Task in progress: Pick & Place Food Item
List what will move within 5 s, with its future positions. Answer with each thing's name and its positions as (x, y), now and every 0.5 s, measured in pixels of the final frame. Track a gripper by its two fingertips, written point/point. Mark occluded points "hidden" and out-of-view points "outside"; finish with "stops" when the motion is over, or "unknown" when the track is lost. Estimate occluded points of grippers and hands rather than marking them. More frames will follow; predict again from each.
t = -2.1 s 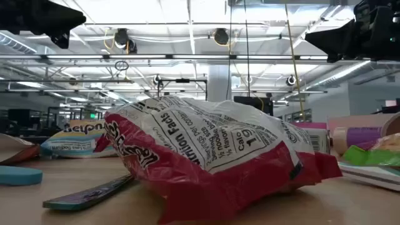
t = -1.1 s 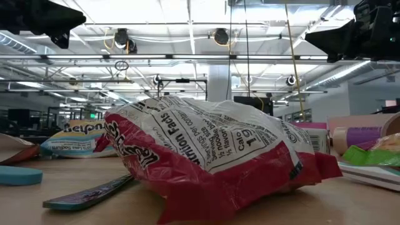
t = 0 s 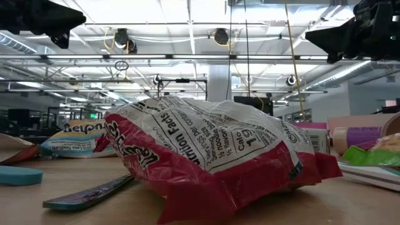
robot's left gripper: (88, 19)/(85, 16) (88, 19)/(85, 16) outside outside outside outside outside (132, 8)/outside (98, 63)/(104, 48) (77, 89)/(89, 81) (72, 107)/(81, 102)
robot's right gripper: (304, 42)/(304, 42) (298, 26)/(298, 26) outside outside outside outside outside/(250, 1) (247, 7)/(249, 22) (246, 2)/(246, 19) (253, 12)/(250, 30) (253, 17)/(250, 35)

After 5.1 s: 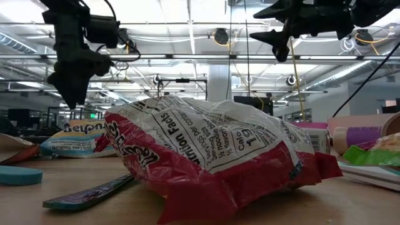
robot's left gripper: (73, 110)/(82, 105) (64, 121)/(79, 121) (55, 130)/(71, 135) (58, 130)/(73, 136) (54, 134)/(68, 142) (55, 138)/(63, 143) (64, 142)/(65, 142) (76, 135)/(76, 135) (125, 102)/(125, 102) (192, 52)/(192, 52) (214, 12)/(214, 12)
robot's right gripper: (252, 18)/(250, 35) (250, 26)/(250, 41) (249, 33)/(250, 47) (251, 40)/(252, 53) (251, 41)/(252, 54) (252, 42)/(252, 55) (252, 43)/(253, 56) (251, 45)/(253, 57) (251, 45)/(253, 57) (248, 30)/(249, 45) (246, 21)/(246, 41)

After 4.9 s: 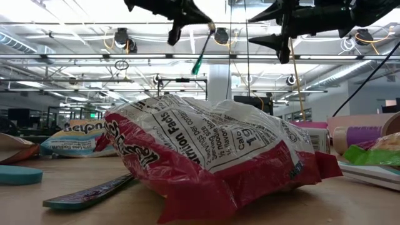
iridescent metal spoon: (204, 50) (218, 26) (221, 20) (221, 18) (221, 17) (221, 16) (222, 14) (229, 10) (242, 9) (257, 6) (254, 20)
robot's left gripper: (211, 19)/(211, 19) outside outside outside outside outside outside outside outside (185, 8)/outside outside
robot's right gripper: (247, 23)/(248, 41) (231, 13)/(230, 34) (224, 5)/(220, 27) (222, 13)/(220, 26) (221, 22)/(221, 22) (221, 22)/(221, 22) (221, 21)/(221, 21) (229, 16)/(229, 16) (242, 12)/(242, 12) (257, 9)/(257, 9) (257, 23)/(257, 23)

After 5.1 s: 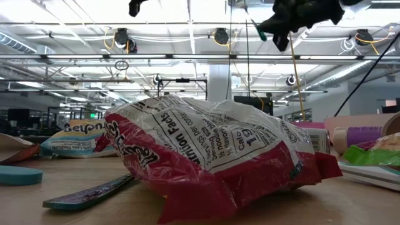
iridescent metal spoon: (254, 22) (241, 38) (234, 62) (239, 73) (248, 81) (251, 84) (276, 106) hidden hidden hidden hidden
robot's left gripper: outside (163, 1)/outside outside (148, 4)/outside (152, 6)/outside (165, 28)/(168, 17) (181, 20)/(184, 9) (186, 9)/outside (186, 5)/outside stops
robot's right gripper: (257, 29)/(257, 29) (251, 48)/(251, 48) (246, 71)/(246, 71) (251, 80)/(251, 80) (261, 86)/(261, 86) (267, 90)/(267, 90) (290, 111)/(290, 111) (284, 121)/(284, 121) (276, 129)/(276, 129) (276, 133)/(276, 133) (275, 134)/(275, 134)

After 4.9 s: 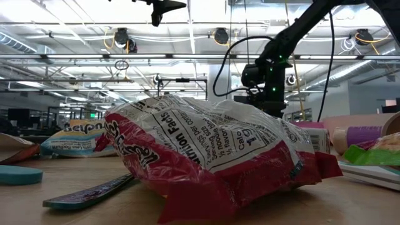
robot's left gripper: (186, 5)/outside (185, 8)/outside (186, 6)/outside (187, 4)/outside (187, 5)/outside outside (139, 1)/outside (122, 17)/(122, 4) (107, 66)/(109, 54) (109, 101)/(110, 93) (108, 122)/(105, 120)
robot's right gripper: (275, 133)/(275, 133) (280, 140)/(280, 140) (278, 139)/(278, 139) (276, 140)/(277, 139) (274, 136)/(276, 136) (255, 98)/(257, 98) (232, 51)/(235, 55) (204, 45)/(205, 51) (185, 53)/(187, 59) (185, 56)/(188, 61) (189, 62)/(192, 66)

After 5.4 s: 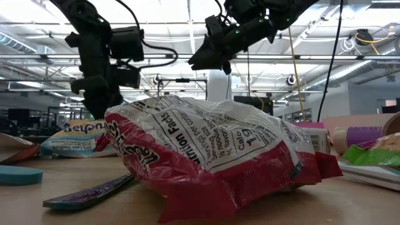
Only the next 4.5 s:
robot's left gripper: (113, 133)/(109, 133) (112, 141)/(108, 142) (109, 147)/(104, 149) (109, 148)/(104, 149) (109, 148)/(104, 149) (109, 148)/(105, 149) (107, 148)/(106, 148) (105, 148)/(105, 148) (128, 125)/(127, 125) (174, 78)/(174, 77)
robot's right gripper: (190, 63)/(193, 68) (189, 61)/(192, 66) (189, 61)/(192, 66) (189, 61)/(192, 66) (189, 61)/(192, 66) (189, 61)/(192, 66) (189, 61)/(192, 66) (189, 61)/(192, 66) (195, 55)/(198, 60) (215, 36)/(218, 41)

